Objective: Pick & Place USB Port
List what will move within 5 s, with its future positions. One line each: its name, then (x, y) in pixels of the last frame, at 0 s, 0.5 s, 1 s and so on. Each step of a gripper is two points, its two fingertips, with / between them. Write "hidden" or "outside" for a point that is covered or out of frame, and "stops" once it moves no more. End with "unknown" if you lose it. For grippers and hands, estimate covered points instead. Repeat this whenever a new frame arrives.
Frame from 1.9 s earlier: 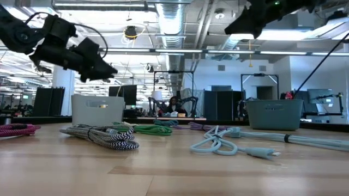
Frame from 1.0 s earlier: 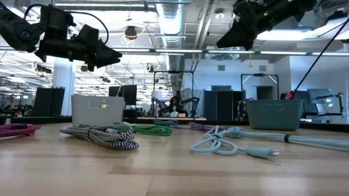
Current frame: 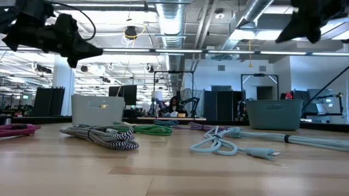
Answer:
purple coiled cable: (202, 127) (202, 127) (202, 127) (202, 127) (202, 127) (202, 127) (200, 120) (199, 100) (228, 70) (265, 71) (287, 89)
robot's right gripper: (274, 44)/(274, 44) (261, 64)/(261, 64) (234, 64)/(234, 64) (219, 81)/(222, 83) (213, 107)/(224, 110) (216, 130)/(225, 130) (218, 130)/(220, 130) (207, 90)/(209, 91) (236, 51)/(237, 52) (275, 57)/(277, 57) (292, 83)/(294, 82)

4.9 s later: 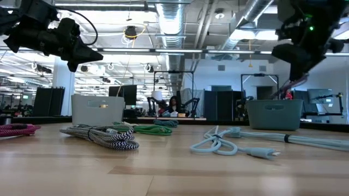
purple coiled cable: (288, 87) (281, 97) (275, 105) hidden hidden hidden hidden hidden hidden hidden hidden
robot's left gripper: (102, 58)/(102, 58) (102, 58)/(102, 58) (102, 58)/(102, 58) (102, 58)/(102, 58) (102, 58)/(102, 58) (102, 58)/(102, 58) (103, 58)/(103, 58) (111, 52)/(110, 52) (131, 57)/(131, 57) (140, 68)/(140, 68) (151, 60)/(150, 63)
robot's right gripper: (292, 80)/(294, 79) (282, 91)/(284, 90) (279, 98)/(282, 98) (271, 93)/(279, 93) (246, 65)/(250, 68) (221, 47)/(223, 52) (193, 76)/(196, 79) (194, 75)/(197, 77) (220, 82)/(222, 82) (237, 61)/(237, 61) (258, 49)/(258, 49)

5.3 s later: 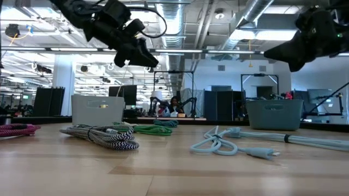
teal coiled cable: (166, 124) (166, 124) (166, 124) (166, 124) (166, 124) (166, 124) (163, 122) (159, 107) (154, 61) (122, 70) (108, 89)
robot's left gripper: (158, 63)/(155, 66) (158, 86)/(156, 88) (169, 94)/(165, 96) (171, 102)/(167, 103) (171, 114)/(166, 117) (172, 124)/(167, 127) (171, 125)/(169, 126) (175, 107)/(175, 107) (167, 42)/(167, 42) (135, 59)/(135, 59) (121, 81)/(122, 81)

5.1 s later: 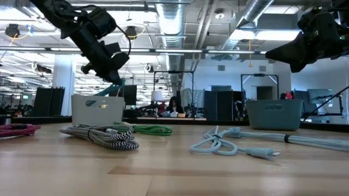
teal coiled cable: (106, 93) (99, 100) hidden hidden hidden hidden hidden hidden hidden hidden hidden
robot's left gripper: (119, 84)/(120, 84) (110, 96)/(111, 96) (113, 92)/(118, 92) (135, 79)/(136, 79) (142, 73)/(140, 74) (139, 73)/(136, 76) (140, 95)/(138, 96) (142, 96)/(140, 97) (144, 96)/(138, 98) (137, 120)/(131, 122) (138, 122)/(131, 124)

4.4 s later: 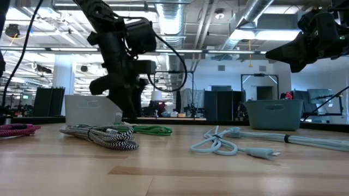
cream coiled cable: (128, 126) (128, 126) (128, 126) (132, 125) (142, 122) (158, 89) (156, 68) (154, 61) (155, 57) (156, 54) (156, 53)
robot's left gripper: (138, 116)/(133, 119) (138, 121)/(132, 124) (140, 125)/(131, 128) (141, 125)/(134, 129) (141, 129)/(141, 129) (166, 84)/(166, 84) (159, 56)/(158, 56) (156, 50)/(156, 50) (156, 47)/(156, 47) (157, 43)/(157, 43) (158, 42)/(157, 42)
robot's right gripper: (266, 55)/(266, 55) (266, 55)/(266, 55) (266, 55)/(266, 55) (266, 55)/(266, 55) (266, 55)/(266, 55) (265, 55)/(265, 55) (263, 51)/(263, 51) (257, 53)/(257, 53) (241, 59)/(241, 59) (214, 59)/(214, 59) (182, 63)/(184, 67)

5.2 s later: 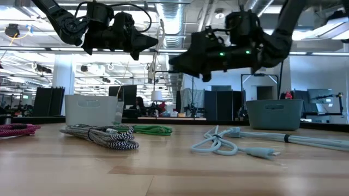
cream coiled cable: (156, 52) (156, 52) (156, 52) (156, 52) (156, 52) (156, 52) (175, 57) (207, 65) (240, 73) (267, 87) (274, 100)
robot's left gripper: (158, 42)/(157, 42) (158, 42)/(157, 42) (158, 42)/(157, 42) (158, 42)/(157, 42) (158, 42)/(157, 42) (157, 41)/(157, 40) (155, 46)/(155, 43) (147, 43)/(145, 40) (140, 33)/(139, 31) stops
robot's right gripper: (169, 62)/(173, 68) (153, 52)/(157, 57) (154, 53)/(159, 58) (154, 51)/(157, 55) (151, 54)/(153, 56) (152, 55)/(152, 55) (154, 57)/(154, 57) (194, 56)/(194, 56) (242, 71)/(242, 71) (271, 90)/(271, 90) (274, 101)/(276, 101)

